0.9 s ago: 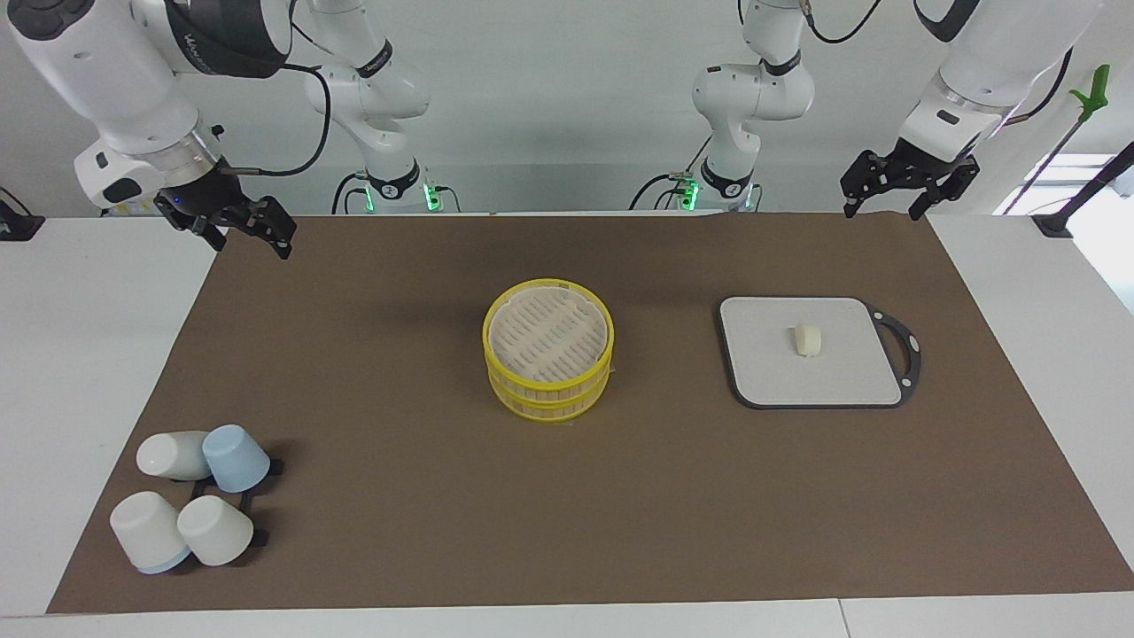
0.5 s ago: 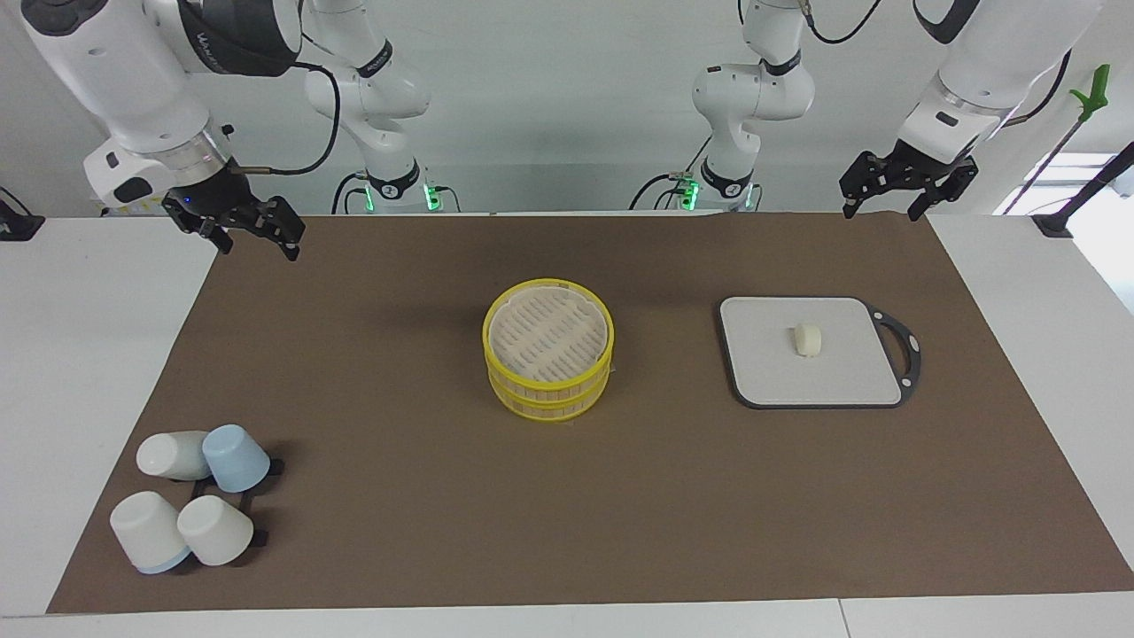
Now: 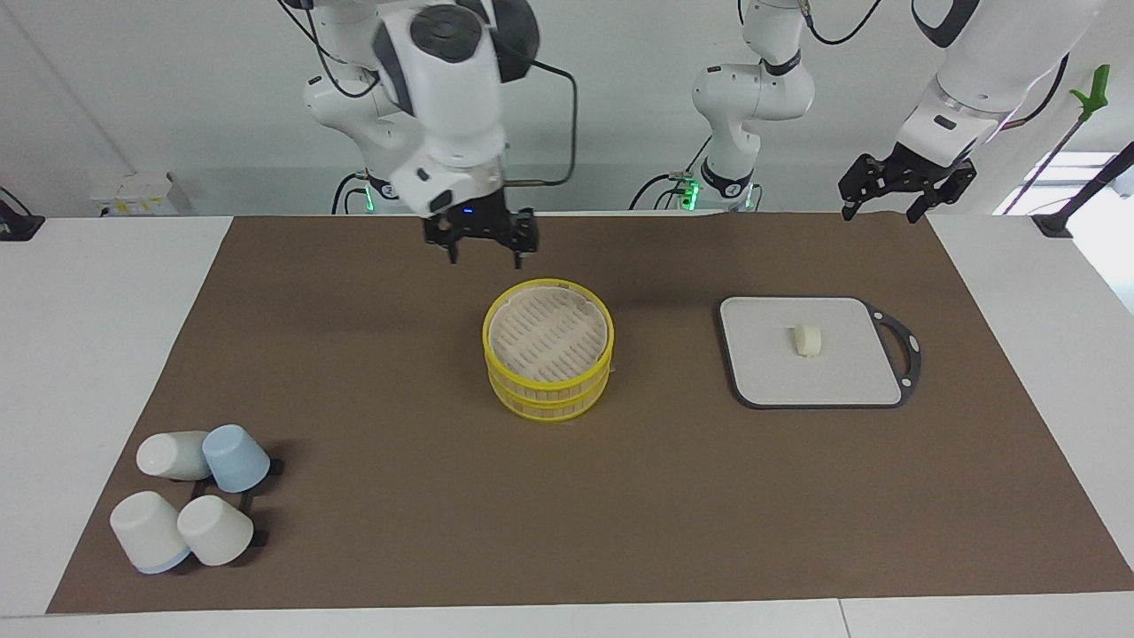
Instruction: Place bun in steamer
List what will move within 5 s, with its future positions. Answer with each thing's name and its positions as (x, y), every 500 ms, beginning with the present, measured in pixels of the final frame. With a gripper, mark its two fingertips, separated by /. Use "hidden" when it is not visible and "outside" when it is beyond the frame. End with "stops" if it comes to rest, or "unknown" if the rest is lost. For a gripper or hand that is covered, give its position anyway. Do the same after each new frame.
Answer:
yellow-rimmed steamer lid: (547, 339) (547, 339) (547, 339) (531, 337) (485, 331) (299, 312) (206, 302) stops
small white bun: (808, 339) (808, 339) (808, 339) (808, 339) (802, 340) (740, 337) (613, 324) (556, 341) (562, 345) stops
robot's left gripper: (851, 216)/(910, 218) (816, 290)/(866, 293) (792, 331)/(837, 334) (786, 336)/(830, 339) (794, 344)/(814, 345) (771, 340)/(778, 339) (592, 324)/(597, 323) (543, 346)/(547, 345) (534, 353)/(559, 347) (526, 353)/(570, 341) (526, 353)/(571, 341)
robot's right gripper: (456, 261)/(515, 266) (565, 316)/(617, 319) (579, 331)/(626, 332) (604, 336)/(612, 337) (551, 332)/(556, 332) (378, 296)/(383, 296) (284, 291)/(290, 290) stops

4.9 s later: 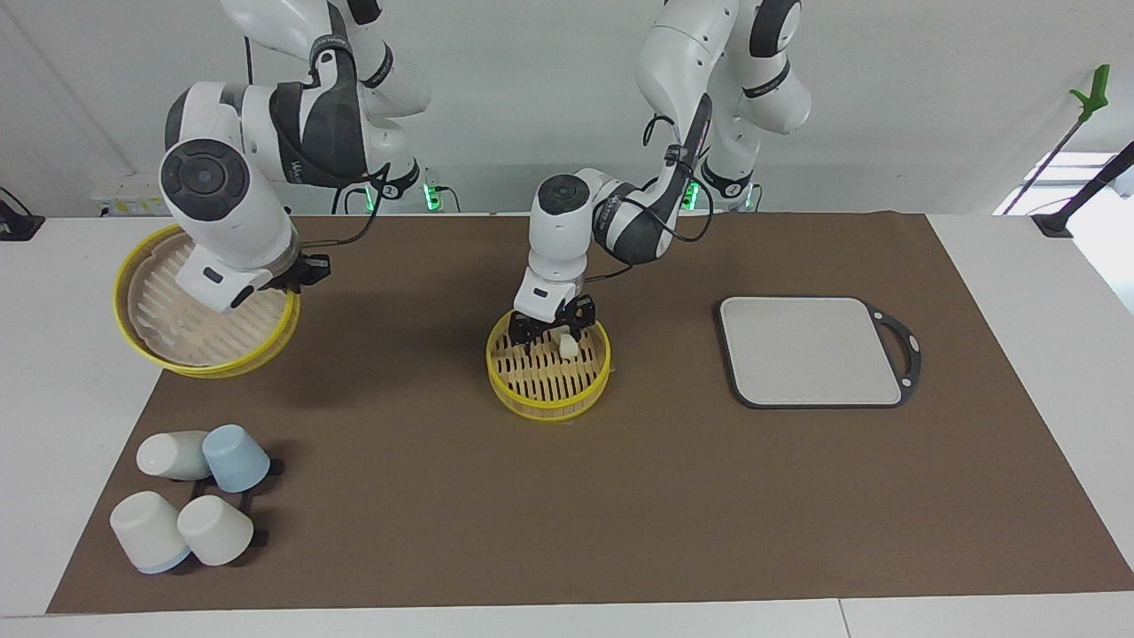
yellow-rimmed steamer lid: (205, 299) (218, 303) (408, 313) (527, 332) (543, 337) stops
robot's left gripper: (526, 353)/(571, 341) (584, 325)/(631, 312) (771, 258)/(825, 252) (820, 234)/(877, 233) (835, 216)/(892, 217) (836, 218)/(893, 218) (843, 221)/(899, 222) stops
robot's right gripper: (289, 289)/(295, 288) (299, 291)/(305, 291) (481, 300)/(486, 299) (592, 322)/(597, 322) (606, 334)/(610, 333) (607, 338)/(612, 338) (607, 338)/(612, 338) (608, 339)/(613, 338) (599, 336)/(621, 335) (568, 328)/(621, 328) (408, 277)/(466, 284)

